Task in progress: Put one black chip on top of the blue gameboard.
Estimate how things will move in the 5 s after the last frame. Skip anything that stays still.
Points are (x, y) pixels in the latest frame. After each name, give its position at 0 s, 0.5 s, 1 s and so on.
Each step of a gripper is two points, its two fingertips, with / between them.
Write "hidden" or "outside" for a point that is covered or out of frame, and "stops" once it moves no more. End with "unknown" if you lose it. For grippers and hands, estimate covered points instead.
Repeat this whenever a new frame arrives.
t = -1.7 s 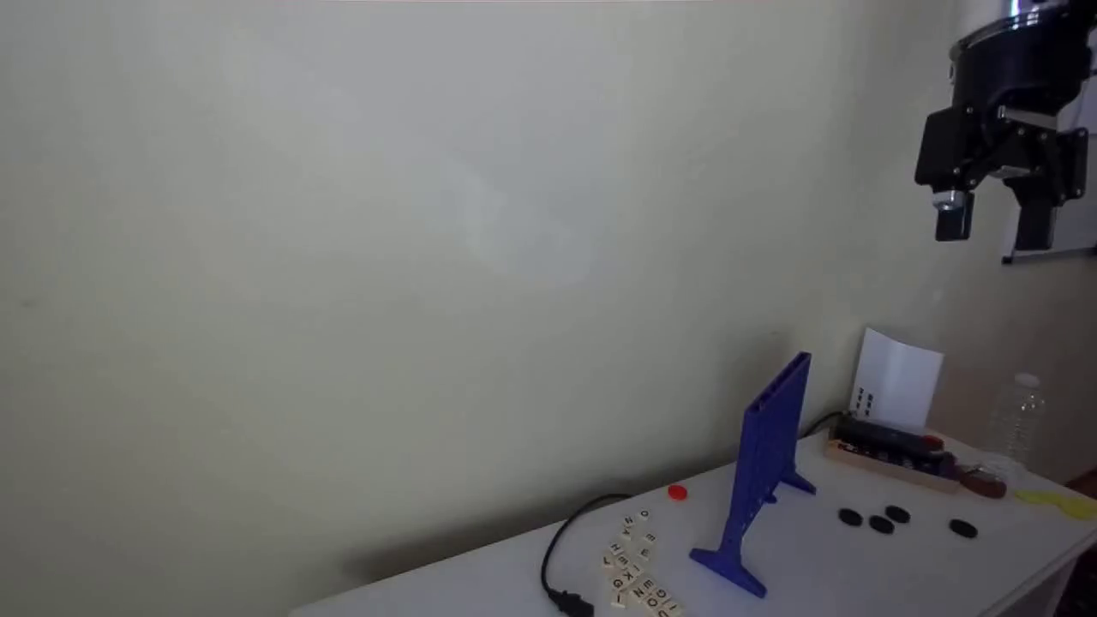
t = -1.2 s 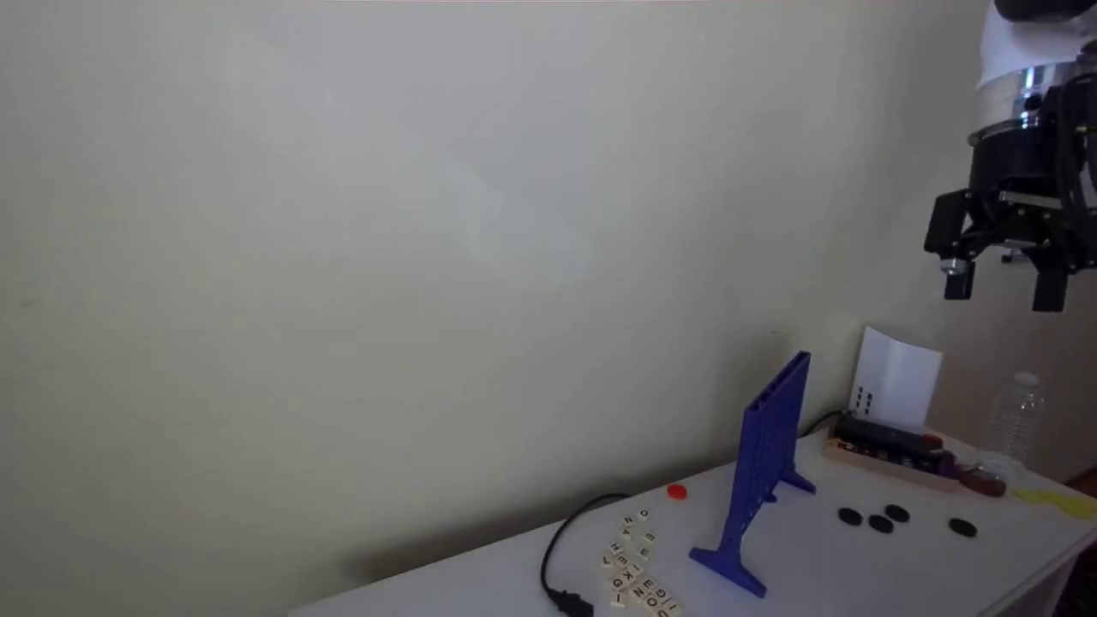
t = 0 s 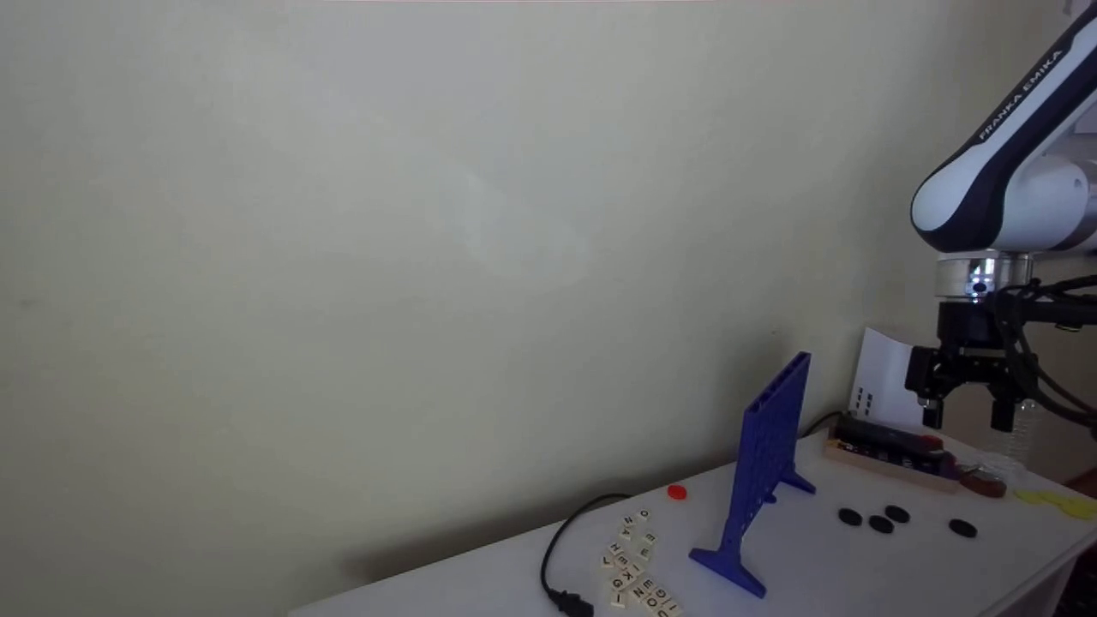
gripper: (1001, 430)/(936, 428) (998, 430)/(934, 428) (968, 454)/(910, 456) (951, 482)/(901, 491) (929, 493)/(882, 504) (915, 502)/(871, 512) (913, 502)/(870, 512) (920, 506)/(875, 516) (914, 510)/(884, 516) (908, 511)/(891, 514) (910, 509)/(893, 513)

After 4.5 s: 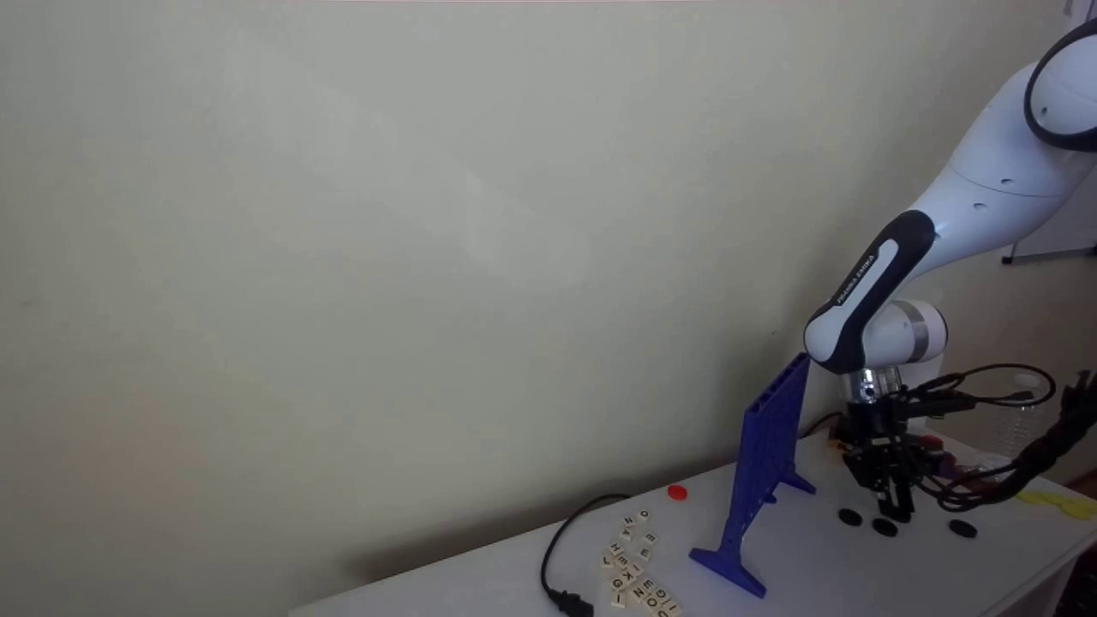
black chip: (896, 514) (899, 509) (905, 487) (913, 457) (902, 416) (858, 374) (847, 360) (837, 352) (828, 345) (819, 338) (820, 339)
gripper: (908, 511)/(891, 515) (909, 508)/(893, 512) (904, 486)/(890, 491) (921, 455)/(911, 462) (906, 411)/(899, 416) (862, 371)/(857, 375) (850, 360)/(846, 363) (838, 350)/(833, 351) (825, 342)/(820, 343) stops

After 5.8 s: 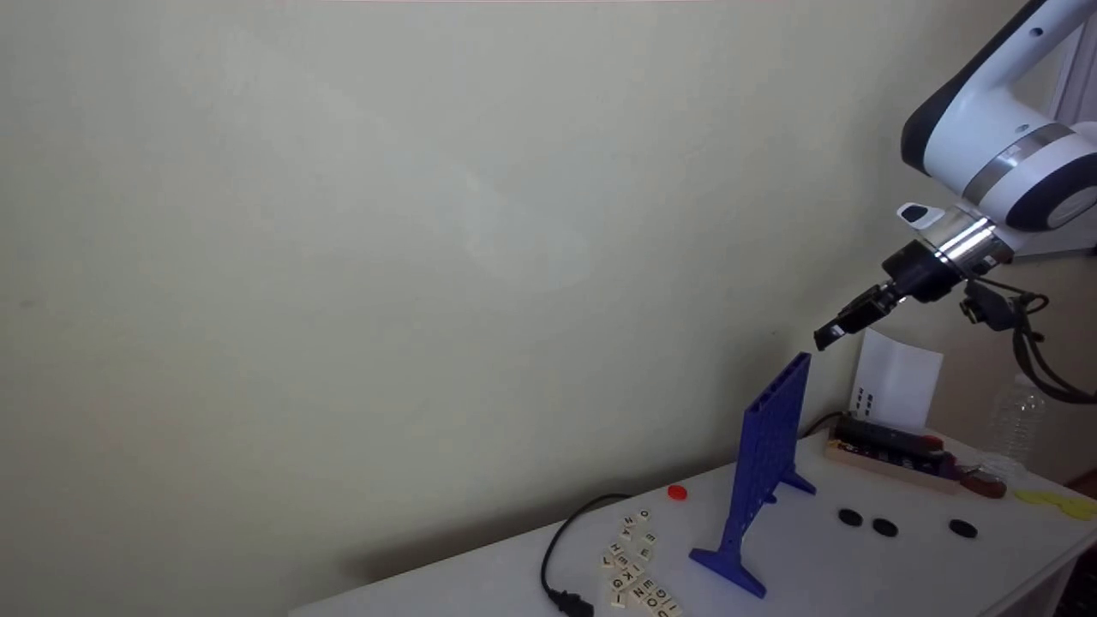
black chip: (821, 341) (811, 346) stops
gripper: (824, 340)/(821, 344) (814, 344)/(813, 349) (805, 344)/(805, 349) stops

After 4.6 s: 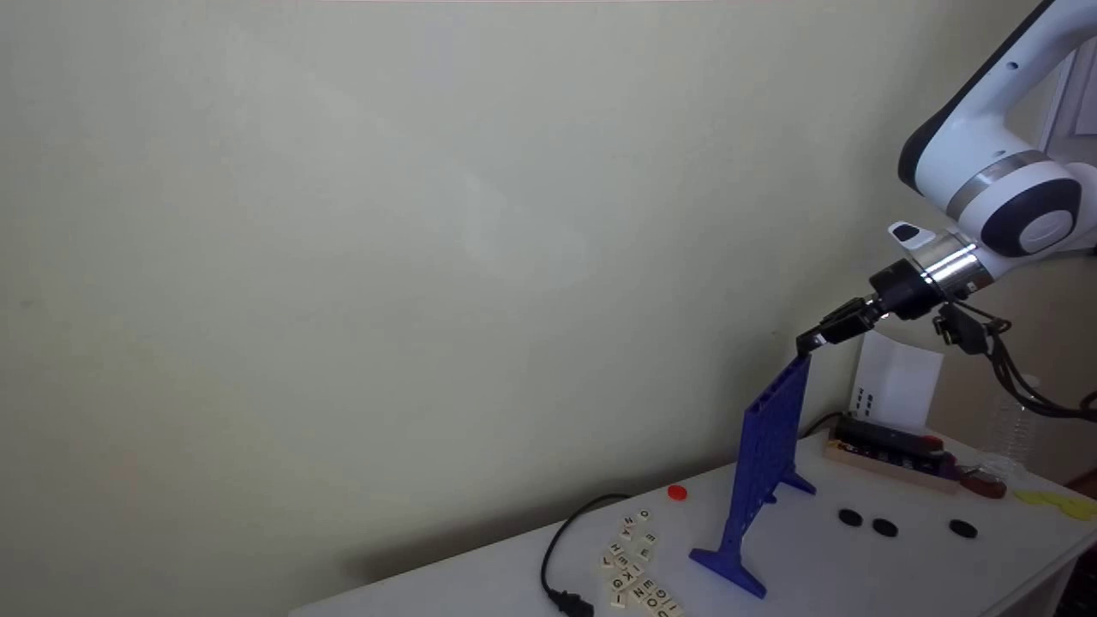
black chip: (802, 348) (804, 350) (804, 350) (808, 354) (813, 355) (816, 358) (822, 362) (845, 432) (872, 514) stops
black chip: (885, 526) (885, 526) (885, 526) (885, 526) (885, 526) (885, 526) (885, 526) (905, 537) (929, 550) stops
blue gameboard: (766, 458) (768, 458) (768, 458) (773, 464) (772, 462) (757, 446) (747, 434) stops
gripper: (804, 346)/(802, 351) (805, 349)/(804, 354) (805, 349)/(804, 354) (808, 355)/(807, 361) (813, 355)/(812, 361) (819, 354)/(818, 367) (822, 354)/(821, 370) (818, 348)/(818, 365) (819, 331)/(818, 348) (874, 326)/(866, 341) (953, 361)/(937, 373)

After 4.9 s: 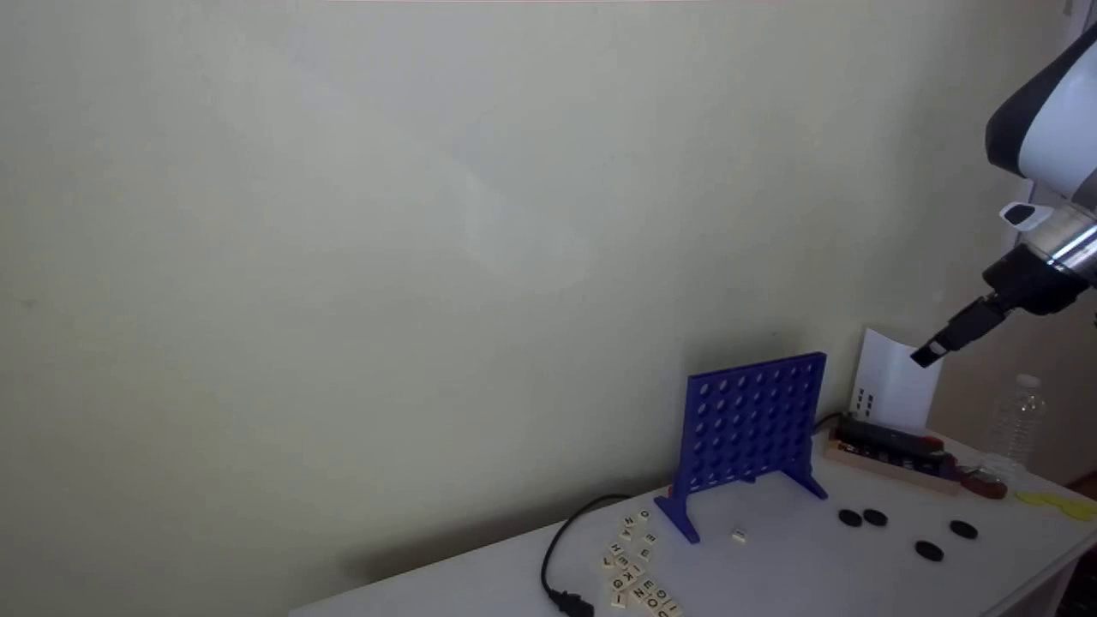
gripper: (933, 348)/(918, 362) (1005, 398)/(987, 411) (1029, 436)/(1016, 449) (1000, 464)/(977, 481) (980, 495)/(956, 516) (966, 512)/(944, 535) (951, 520)/(929, 543) (942, 528)/(921, 550) (936, 530)/(916, 551) (931, 532)/(913, 550) (926, 538)/(918, 546)

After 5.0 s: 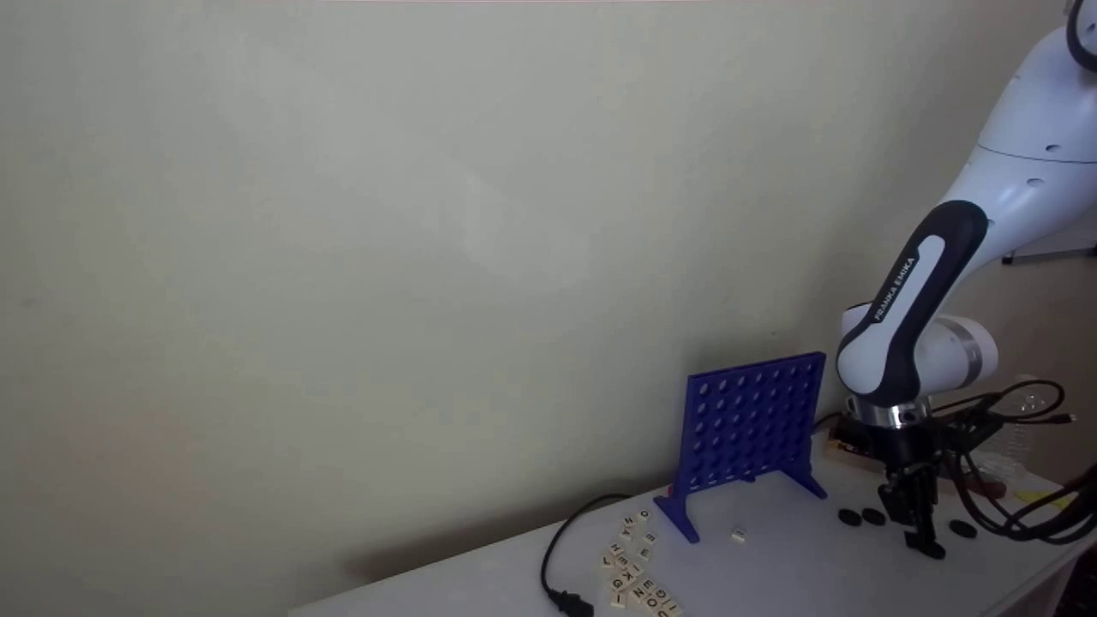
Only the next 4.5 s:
black chip: (931, 550) (931, 550) (931, 550) (927, 530) (920, 496) (914, 462) (891, 418) (851, 370) (874, 364) (864, 354)
gripper: (926, 538)/(918, 546) (937, 536)/(918, 557) (937, 541)/(924, 555) (938, 544)/(929, 554) (923, 508)/(915, 516) (919, 454)/(911, 462) (898, 411)/(887, 419) (855, 363)/(842, 369) (884, 361)/(871, 367) (874, 350)/(862, 356)

